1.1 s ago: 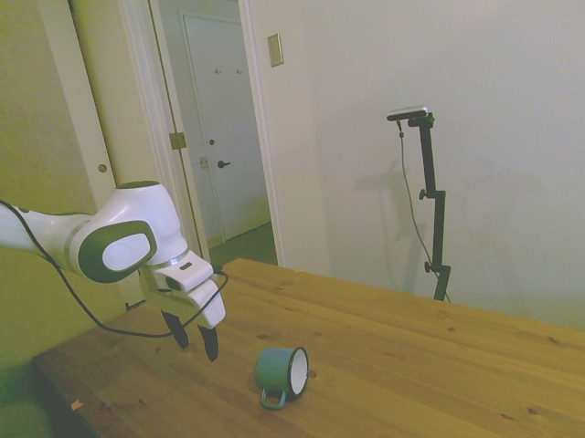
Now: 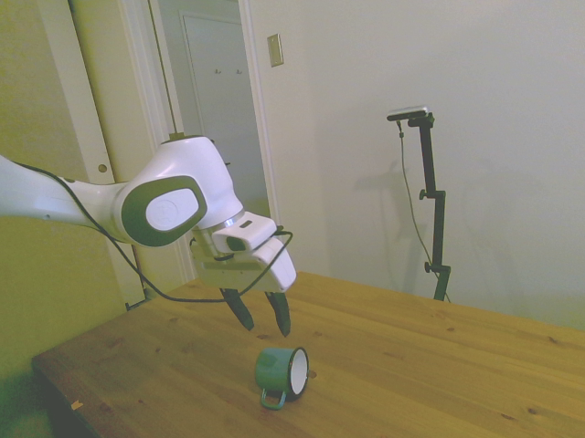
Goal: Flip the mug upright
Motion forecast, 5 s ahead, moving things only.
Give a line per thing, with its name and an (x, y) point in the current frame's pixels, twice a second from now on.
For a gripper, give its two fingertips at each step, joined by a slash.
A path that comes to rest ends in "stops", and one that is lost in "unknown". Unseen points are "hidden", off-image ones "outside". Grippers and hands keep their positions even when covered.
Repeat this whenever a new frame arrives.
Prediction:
green enamel mug: (281, 374) (281, 374) (281, 374) (281, 374) (281, 374) (281, 374) (281, 374) (281, 374) (281, 374) (281, 367) (274, 352)
gripper: (284, 331)/(252, 325) (321, 345)/(281, 335) (313, 350)/(272, 336) (311, 362)/(274, 342) (297, 363)/(264, 341) (285, 366)/(254, 341) (278, 366)/(252, 341) (276, 365)/(251, 340) (271, 362)/(257, 347) (263, 353)/(260, 349) (254, 341)/(254, 341)

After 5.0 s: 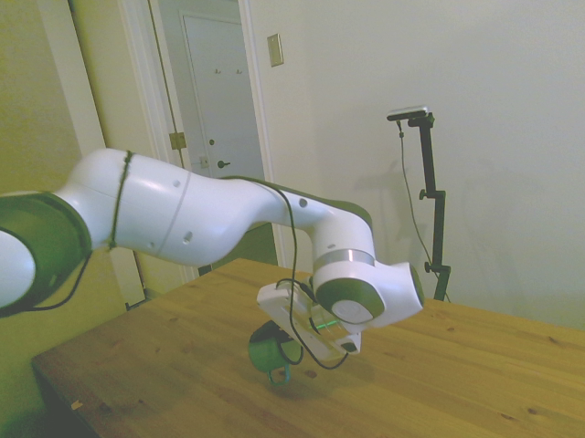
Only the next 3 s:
green enamel mug: (274, 352) (265, 351) (257, 350) (250, 350) (253, 352) stops
gripper: (254, 341)/(254, 341) (234, 327)/(234, 327) (233, 337)/(233, 337) (233, 347)/(233, 347) (235, 347)/(235, 347) (247, 347)/(234, 343) (243, 336)/(218, 331)

